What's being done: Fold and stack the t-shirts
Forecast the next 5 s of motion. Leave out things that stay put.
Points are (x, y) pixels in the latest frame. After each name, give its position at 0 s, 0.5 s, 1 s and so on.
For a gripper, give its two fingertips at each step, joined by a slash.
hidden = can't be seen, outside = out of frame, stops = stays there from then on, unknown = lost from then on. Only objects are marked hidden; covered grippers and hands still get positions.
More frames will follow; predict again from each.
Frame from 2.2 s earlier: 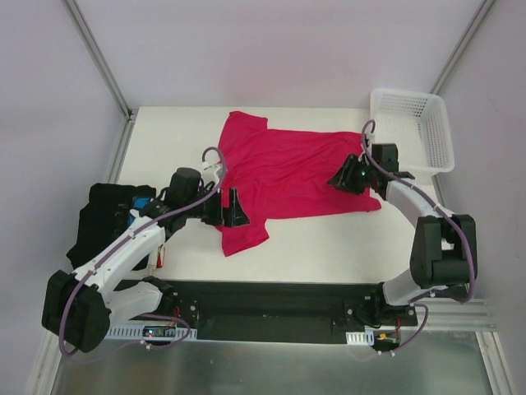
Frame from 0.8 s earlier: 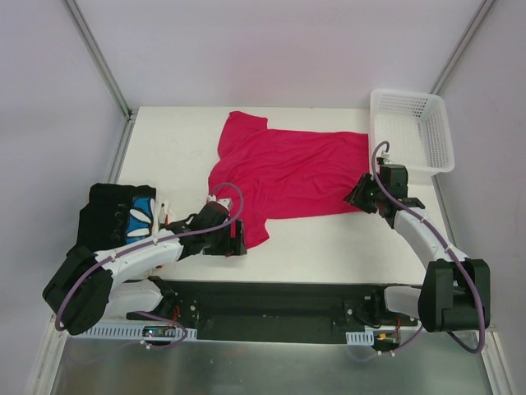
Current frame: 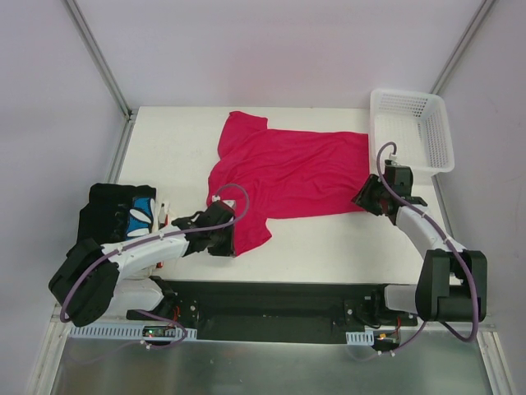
red t-shirt: (284, 175) (284, 171) (288, 159) (284, 164) (284, 165) (284, 165) (281, 162) (276, 132) (273, 163) (270, 194) (276, 118)
robot's left gripper: (234, 253)/(234, 253) (240, 210)/(240, 210) (224, 143)/(225, 143) (215, 119)/(216, 120) (216, 121)/(217, 121) (216, 121)/(217, 121) (215, 123)/(215, 123) (189, 96)/(190, 96) (92, 81)/(93, 81) (139, 44)/(140, 44) (189, 20)/(189, 20)
robot's right gripper: (353, 200)/(360, 204) (353, 202)/(360, 206) (351, 210)/(358, 215) (350, 214)/(358, 219) (325, 221)/(333, 225) (319, 224)/(327, 227) (322, 212)/(322, 212) (360, 84)/(360, 84) (460, 63)/(460, 63) (434, 52)/(434, 52) (382, 21)/(382, 21)

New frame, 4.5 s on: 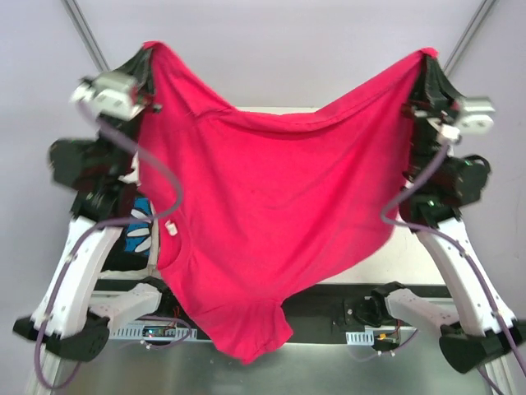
red t-shirt: (270, 196) (277, 112) (278, 123) (272, 169) (260, 192) (256, 198) (256, 197) (257, 197) (258, 197) (259, 196) (263, 192)
robot's left gripper: (150, 41)/(151, 42) (185, 19)/(186, 19) (132, 61)/(132, 61) (130, 45)/(131, 45) (183, 60)/(193, 63) (180, 78)/(198, 83) (206, 125)/(220, 129) (230, 160)/(241, 162) (236, 160)/(246, 161) (238, 156)/(248, 157) (236, 150)/(246, 151)
robot's right gripper: (425, 50)/(425, 50) (384, 19)/(384, 19) (424, 66)/(424, 66) (432, 65)/(432, 65) (380, 73)/(387, 72) (388, 81)/(397, 81) (346, 110)/(354, 110) (316, 161)/(323, 163) (308, 166)/(314, 169) (315, 153)/(321, 157) (320, 132)/(326, 137)

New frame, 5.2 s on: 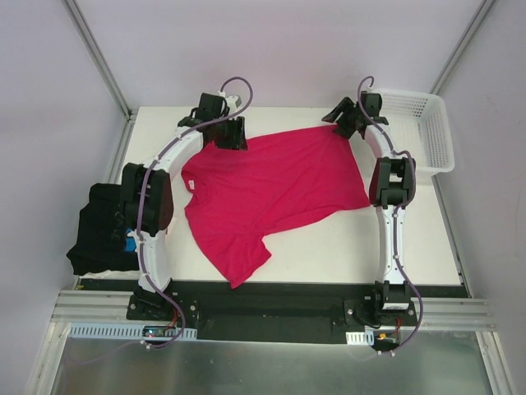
red t-shirt: (265, 189) (268, 188) (268, 188) (264, 183) (261, 179) stops
robot's left gripper: (237, 147)/(247, 148) (257, 159)/(265, 160) (257, 161)/(265, 162) (241, 143)/(248, 141) (219, 134)/(225, 132) (249, 158)/(265, 159) (222, 226)/(239, 229) (228, 268)/(242, 273) (231, 266)/(243, 271) (239, 263)/(250, 268) (236, 267)/(246, 271)
robot's right gripper: (325, 121)/(334, 131) (329, 129)/(341, 143) (315, 137)/(326, 150) (313, 154)/(325, 165) (319, 183)/(336, 193) (335, 194)/(355, 206) (343, 188)/(363, 200) (342, 193)/(359, 205) stops

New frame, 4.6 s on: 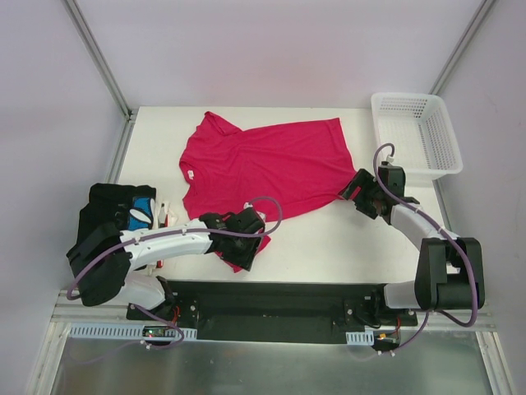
red t-shirt: (261, 179) (261, 179) (261, 179) (261, 179) (261, 179) (262, 175) (265, 167) (271, 160) stops
robot's left gripper: (239, 263)/(249, 268) (236, 268)/(245, 272) (234, 268)/(243, 272) (240, 265)/(248, 269) (244, 267)/(244, 267) (247, 251)/(248, 251) (233, 207)/(234, 207) (212, 156)/(212, 157) (211, 147)/(211, 147) (205, 149)/(206, 150) (204, 155)/(204, 156)
robot's right gripper: (340, 194)/(357, 206) (339, 195)/(356, 207) (341, 192)/(358, 205) (342, 191)/(358, 204) (342, 193)/(359, 205) (341, 192)/(357, 204) (339, 196)/(354, 208) (341, 200)/(354, 210) (340, 198)/(350, 206) (338, 200)/(339, 201) (344, 167)/(345, 167)

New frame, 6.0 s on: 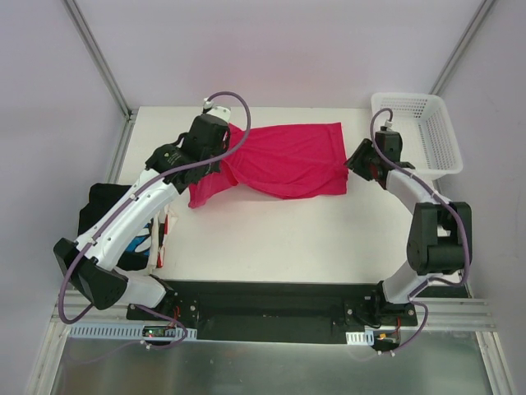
robot's left gripper: (207, 156)/(208, 157) (208, 157)/(209, 157) (208, 157)/(209, 157) (208, 157)/(208, 157) (207, 156)/(208, 157) (207, 156)/(208, 157) (207, 157)/(208, 157) (206, 159)/(206, 160) (201, 160)/(201, 161) (192, 166)/(192, 166) (189, 171)/(189, 171)
robot's right gripper: (345, 164)/(353, 170) (345, 178)/(353, 183) (343, 183)/(350, 187) (341, 185)/(347, 189) (341, 186)/(345, 189) (340, 188)/(344, 190) (342, 186)/(342, 186) (348, 181)/(348, 181) (366, 180)/(366, 180) (377, 186)/(377, 186) (376, 187)/(376, 187)

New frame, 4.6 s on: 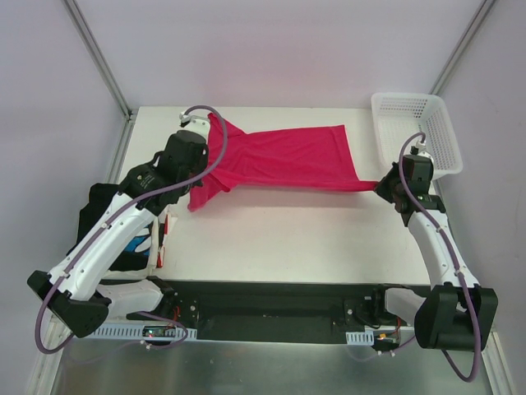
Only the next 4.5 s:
robot's left gripper: (190, 168)/(190, 168) (189, 172)/(189, 172) (184, 172)/(185, 172) (184, 175)/(184, 175) (177, 178)/(177, 178) (179, 178)/(180, 179) (179, 177)/(180, 178) (176, 176)/(176, 176) (181, 180)/(182, 180) (184, 177)/(185, 177)
robot's right gripper: (378, 186)/(378, 186) (376, 188)/(376, 188) (374, 189)/(374, 189) (376, 181)/(376, 181) (375, 178)/(375, 178) (374, 174)/(374, 174) (368, 172)/(368, 172) (363, 168)/(363, 168) (360, 167)/(360, 167) (357, 168)/(357, 168)

